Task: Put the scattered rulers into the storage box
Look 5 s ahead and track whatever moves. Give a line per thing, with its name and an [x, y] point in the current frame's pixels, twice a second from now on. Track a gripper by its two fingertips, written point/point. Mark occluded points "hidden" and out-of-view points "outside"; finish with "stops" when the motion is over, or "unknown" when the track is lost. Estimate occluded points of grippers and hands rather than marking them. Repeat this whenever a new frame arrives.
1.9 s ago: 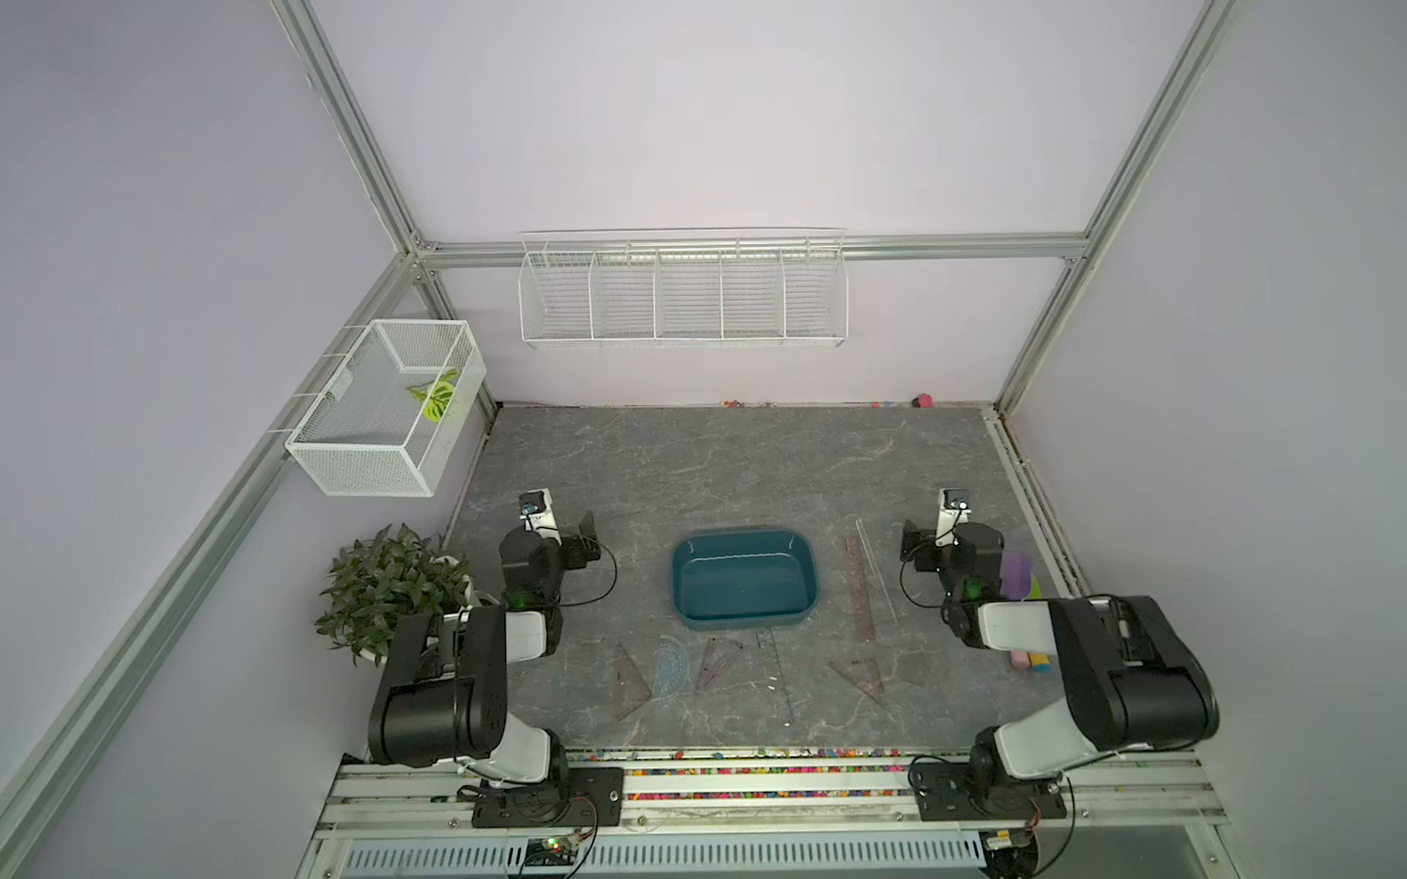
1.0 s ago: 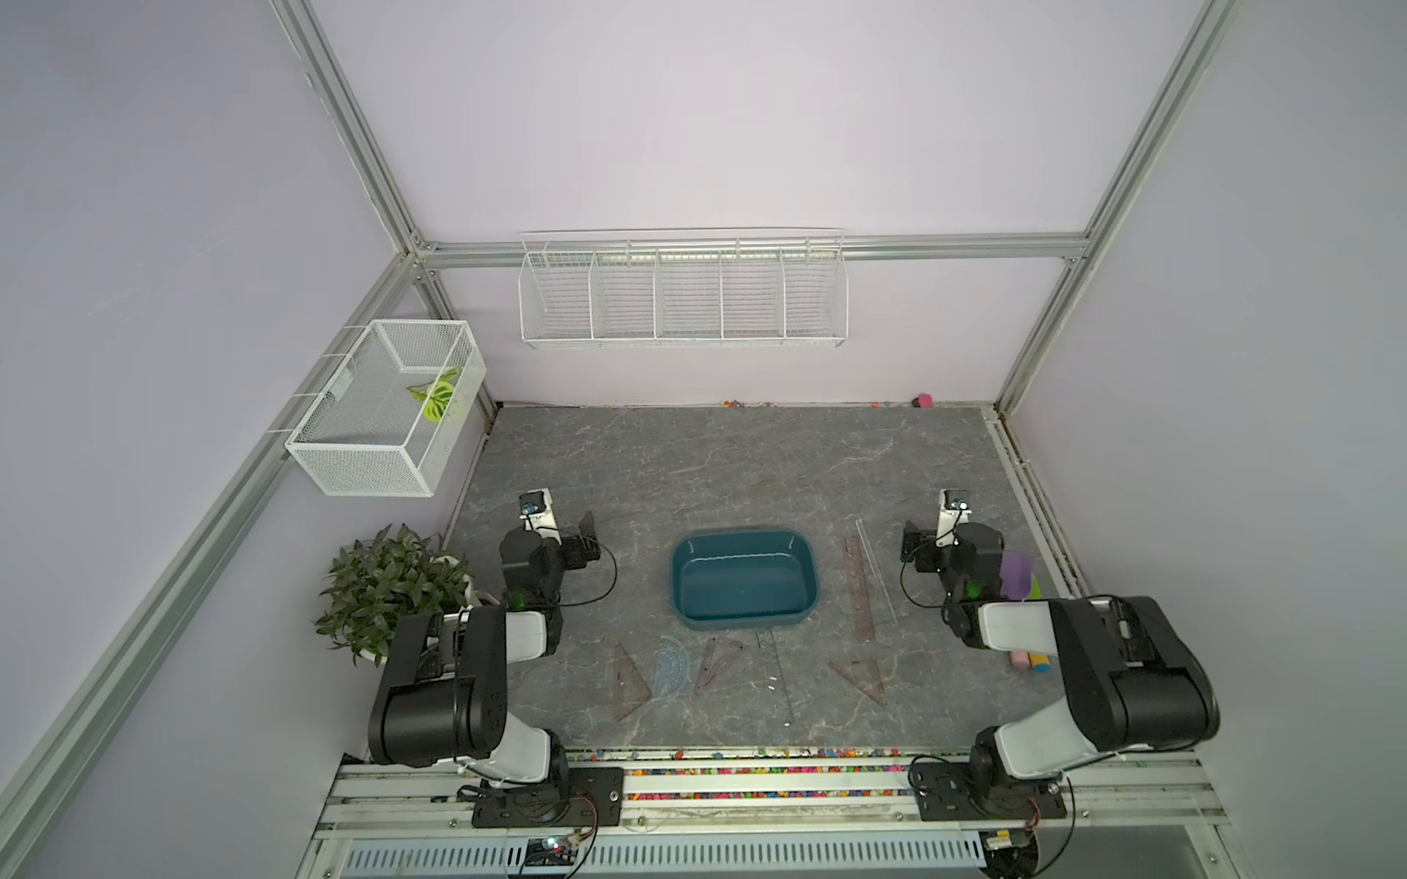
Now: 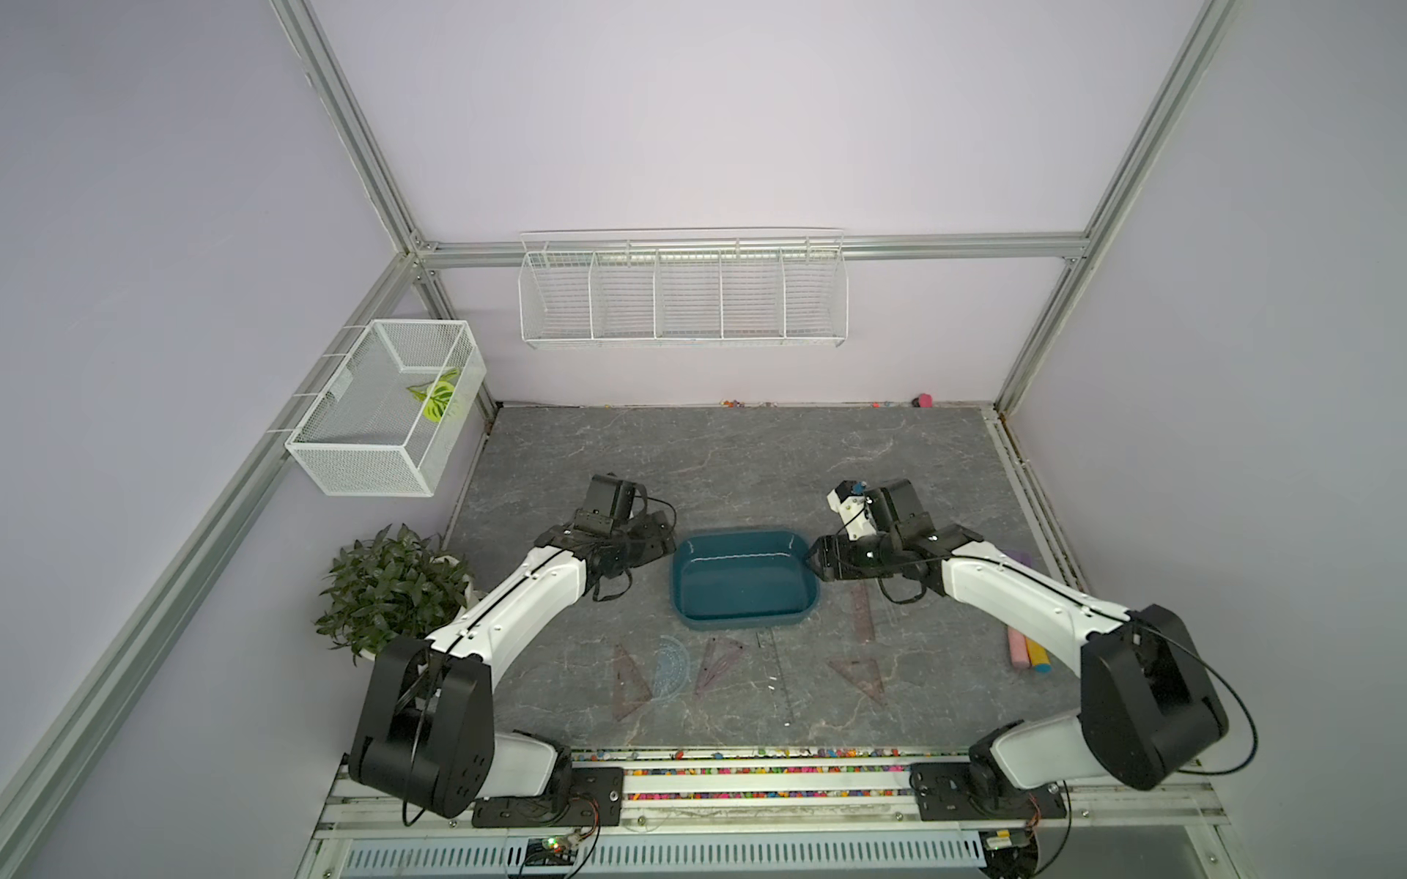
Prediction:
teal storage box: [743, 578] [743, 578] [743, 557] [743, 535] [743, 521] stops
robot's left gripper: [635, 551]/[675, 533] [665, 587]/[697, 569] [680, 561]/[709, 544] [686, 529]/[714, 512] [683, 515]/[711, 498] [679, 528]/[708, 509] [678, 527]/[707, 506] [680, 532]/[709, 512] [667, 520]/[702, 498] [654, 521]/[696, 501] [651, 523]/[694, 503]
robot's right gripper: [803, 561]/[834, 559] [797, 580]/[819, 579] [791, 574]/[812, 573] [790, 544]/[811, 545] [786, 528]/[808, 530] [790, 525]/[815, 528] [789, 519]/[812, 522] [786, 509]/[809, 512] [812, 503]/[838, 503] [865, 543]/[884, 542] [870, 568]/[885, 567]

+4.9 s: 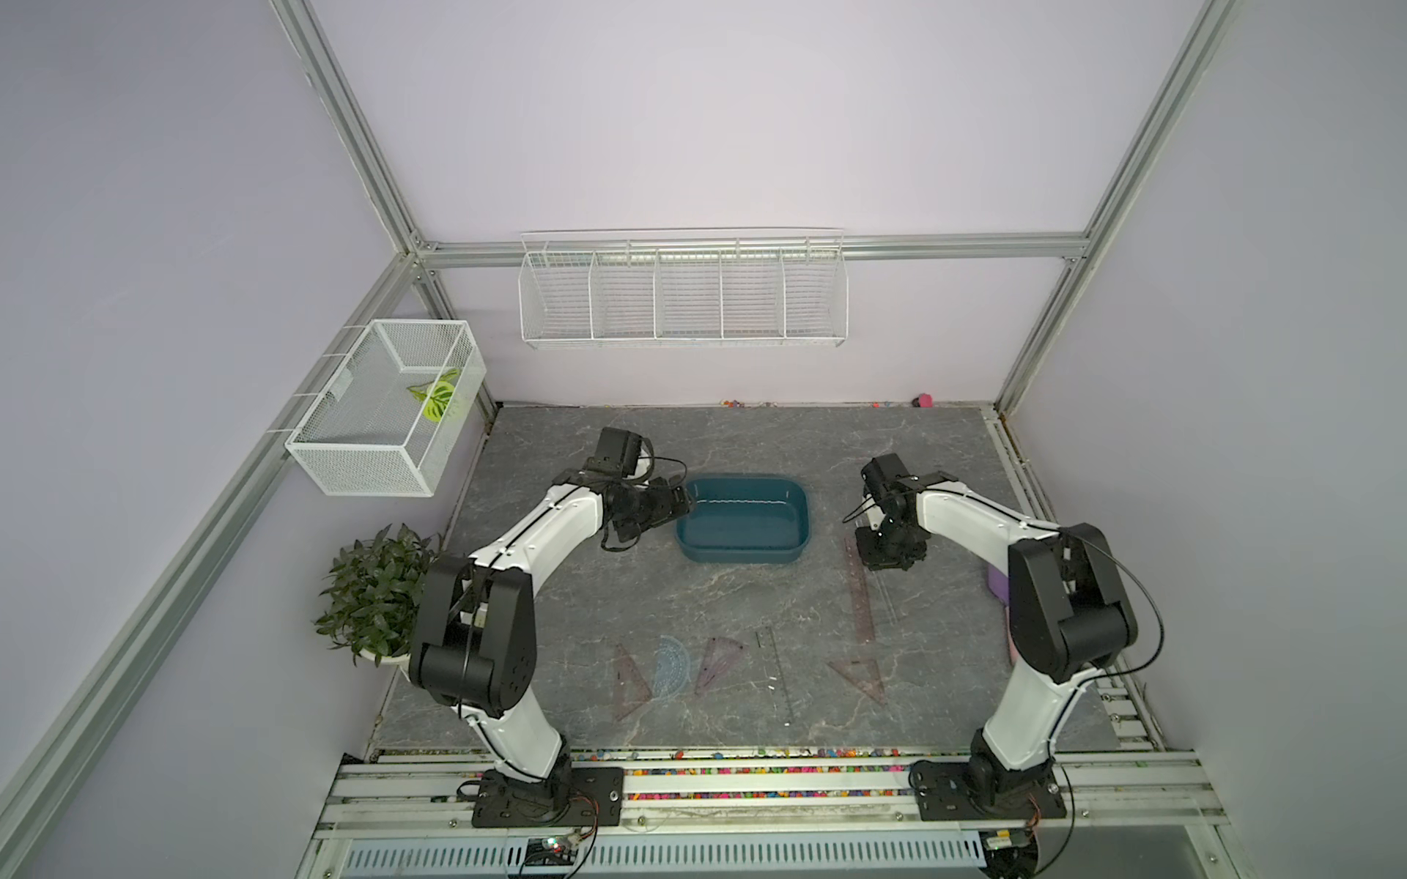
clear ruler with white edges: [877, 569] [877, 569] [880, 569] [882, 567] [876, 559] [834, 512] [765, 477] [740, 490] [741, 509] [743, 521] [743, 521]
robot's left gripper: [651, 523]/[694, 503] [651, 523]/[694, 503] [648, 519]/[691, 499] [635, 514]/[679, 494] [628, 515]/[673, 493] stops
robot's right gripper: [870, 566]/[885, 564] [870, 572]/[883, 571] [874, 573]/[881, 572] [873, 572]/[880, 571] [872, 559]/[879, 558] [833, 513]/[839, 511] [749, 477]/[753, 472] [742, 491]/[744, 485] [745, 518]/[747, 508] stops

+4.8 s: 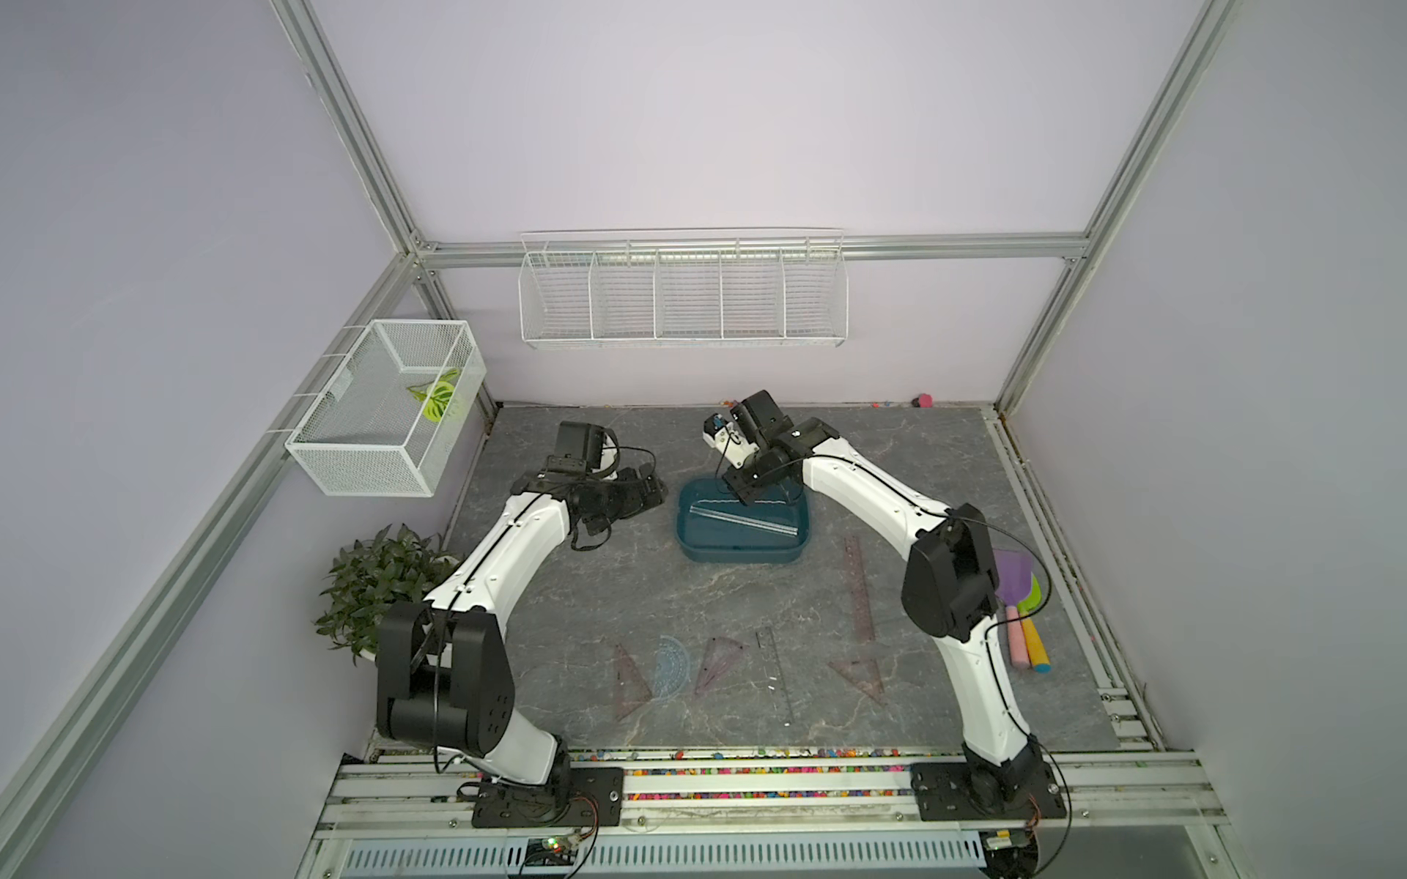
robot's left gripper: [621, 511]/[666, 489] [624, 515]/[668, 493] [624, 518]/[668, 496] [624, 520]/[669, 498] [625, 523]/[669, 501] [636, 523]/[678, 501] [663, 566]/[707, 547] [679, 536]/[719, 518] [678, 513]/[717, 493] [683, 500]/[722, 481] [667, 499]/[707, 479]
robot's right gripper: [735, 484]/[737, 482] [739, 530]/[741, 529] [738, 540]/[740, 539] [739, 526]/[741, 525] [741, 515]/[744, 514] [749, 509]/[754, 508] [794, 571]/[803, 568] [777, 543]/[786, 541] [775, 533]/[785, 531] [765, 536]/[776, 533] [728, 547]/[739, 544]

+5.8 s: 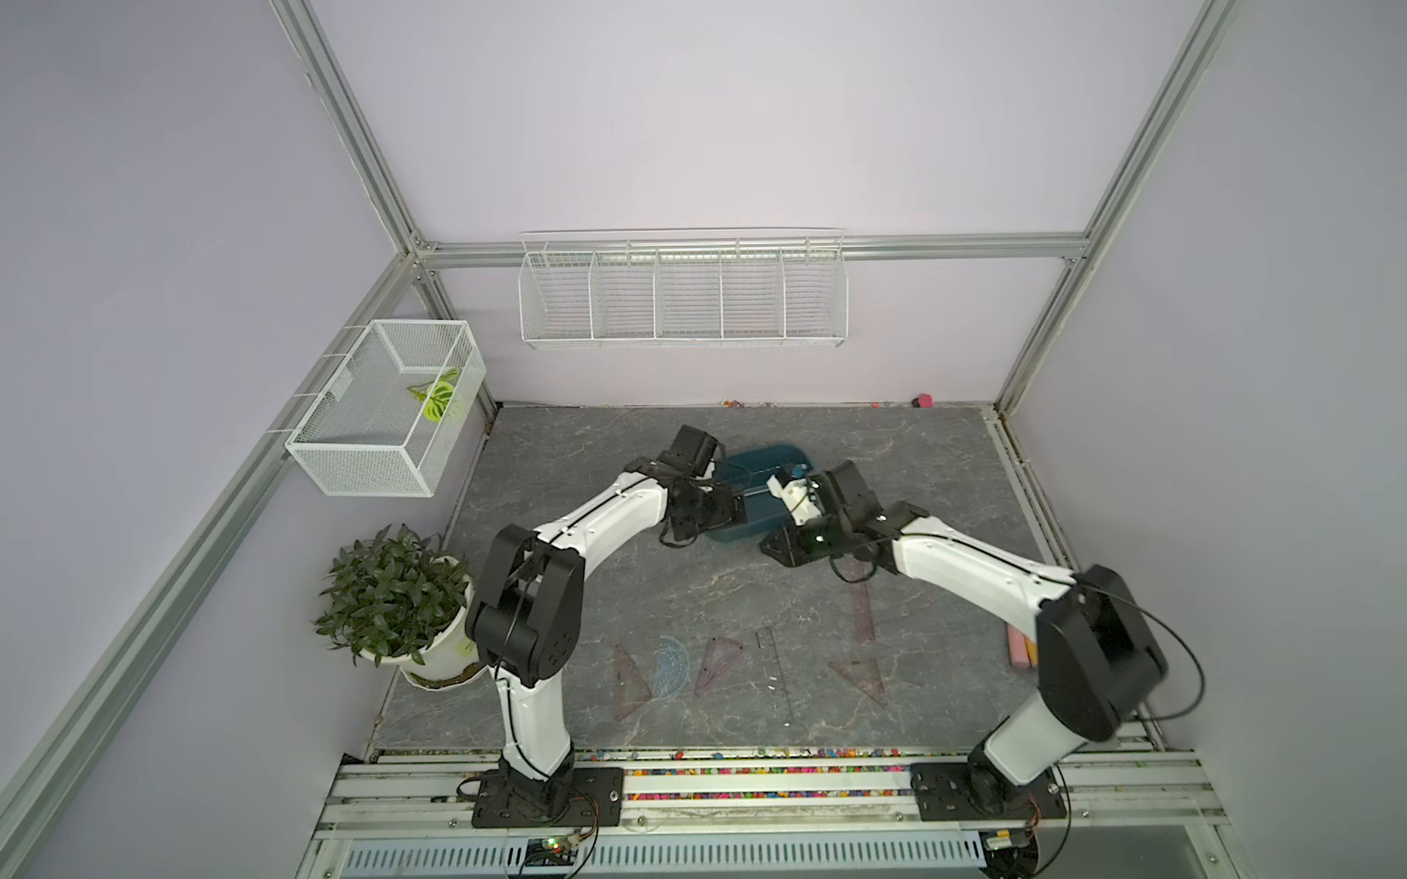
robot's left gripper: [706, 527]/[750, 515] [728, 530]/[773, 521] [761, 531]/[806, 529] [773, 533]/[816, 532] [748, 517]/[789, 510] [761, 520]/[803, 516] [778, 524]/[821, 522] [795, 540]/[835, 538] [806, 560]/[844, 555] [831, 563]/[864, 558] [836, 568]/[863, 562]
robot's right gripper: [761, 547]/[771, 544] [810, 570]/[823, 568] [805, 567]/[818, 565] [817, 563]/[830, 562] [821, 562]/[834, 561] [832, 570]/[846, 570] [853, 583]/[867, 585] [857, 593]/[869, 595] [856, 592]/[867, 595] [856, 591]/[867, 593] [846, 582]/[853, 584]

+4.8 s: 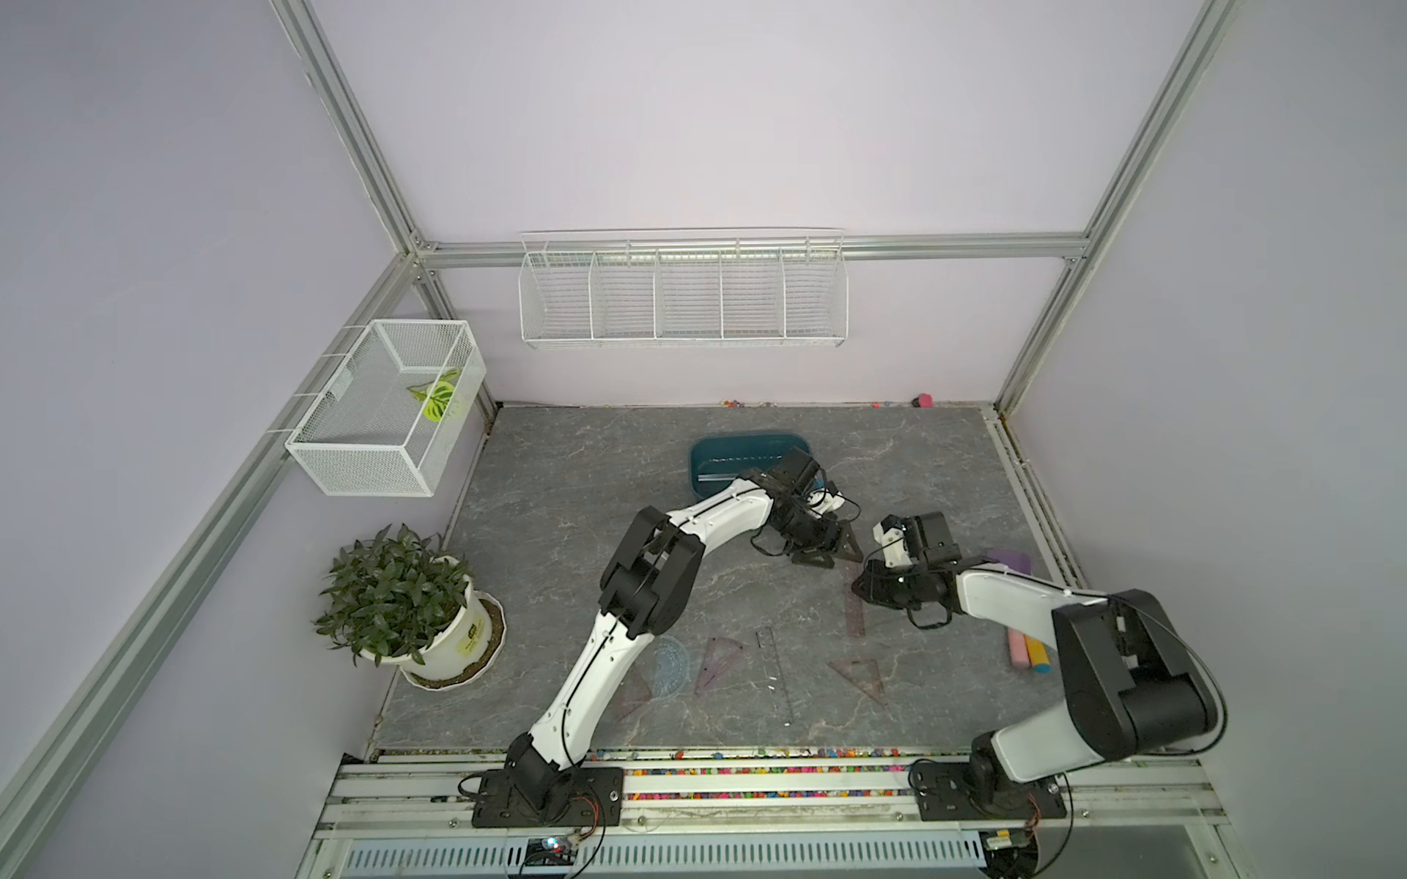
pink straight ruler: [853, 585] [847, 583] [841, 581] [838, 579] [838, 578] [838, 576] [830, 572] [829, 569] [829, 566] [813, 537] [775, 480]
robot's left gripper: [837, 566]/[865, 561] [836, 568]/[854, 563] [828, 572]/[835, 570] [817, 570]/[835, 566] [817, 570]/[838, 565] [817, 565]/[839, 558] [825, 563]/[833, 561] [829, 563]/[830, 563] [832, 566]/[833, 565] [825, 524]/[827, 524] [770, 468]/[771, 467]
robot's right gripper: [853, 588]/[862, 590] [842, 578]/[848, 580] [840, 573]/[845, 574] [840, 571]/[842, 571] [836, 567]/[838, 567] [837, 572]/[839, 573] [834, 570]/[836, 570] [834, 569]/[835, 570] [857, 561]/[859, 562] stops

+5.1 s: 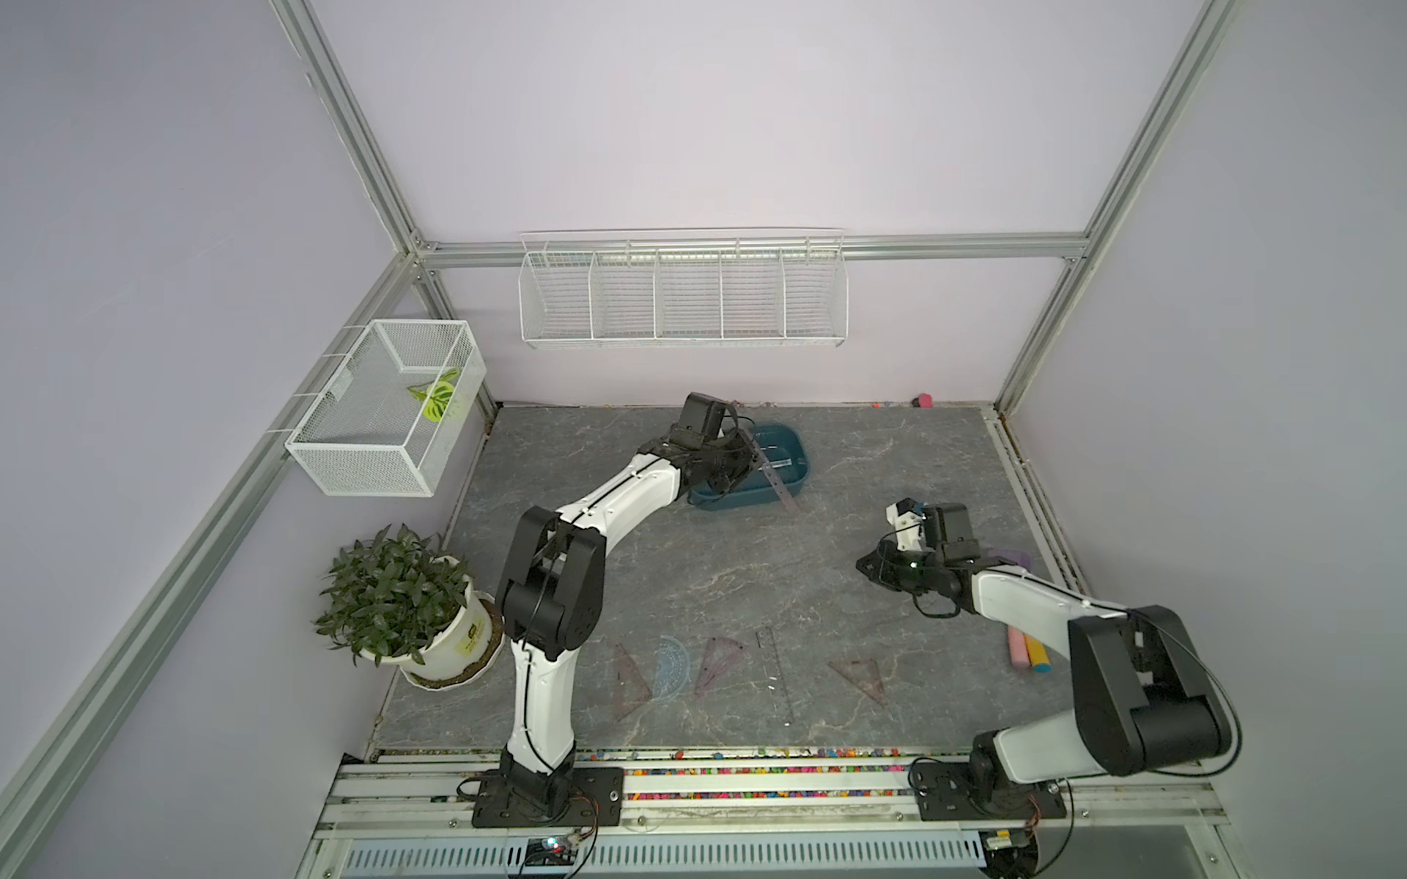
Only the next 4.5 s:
clear stencil ruler: [774, 677] [774, 677] [774, 677] [774, 677] [774, 677] [774, 677] [774, 677] [774, 677] [781, 658] [790, 603]
robot's left gripper: [762, 462]/[763, 461] [738, 443]/[739, 442] [741, 454]/[741, 453] [746, 448]/[747, 447] [749, 459]/[754, 444] [745, 444]/[754, 431] [708, 506]/[737, 493] [685, 524]/[719, 508] stops
robot's right gripper: [858, 565]/[859, 565] [853, 566]/[854, 566] [848, 569]/[849, 569] [847, 571]/[848, 572] [847, 571]/[848, 572] [845, 573]/[847, 574] [780, 640]/[799, 630] [750, 674]/[786, 655] [770, 657]/[787, 650] [778, 586]/[794, 583]

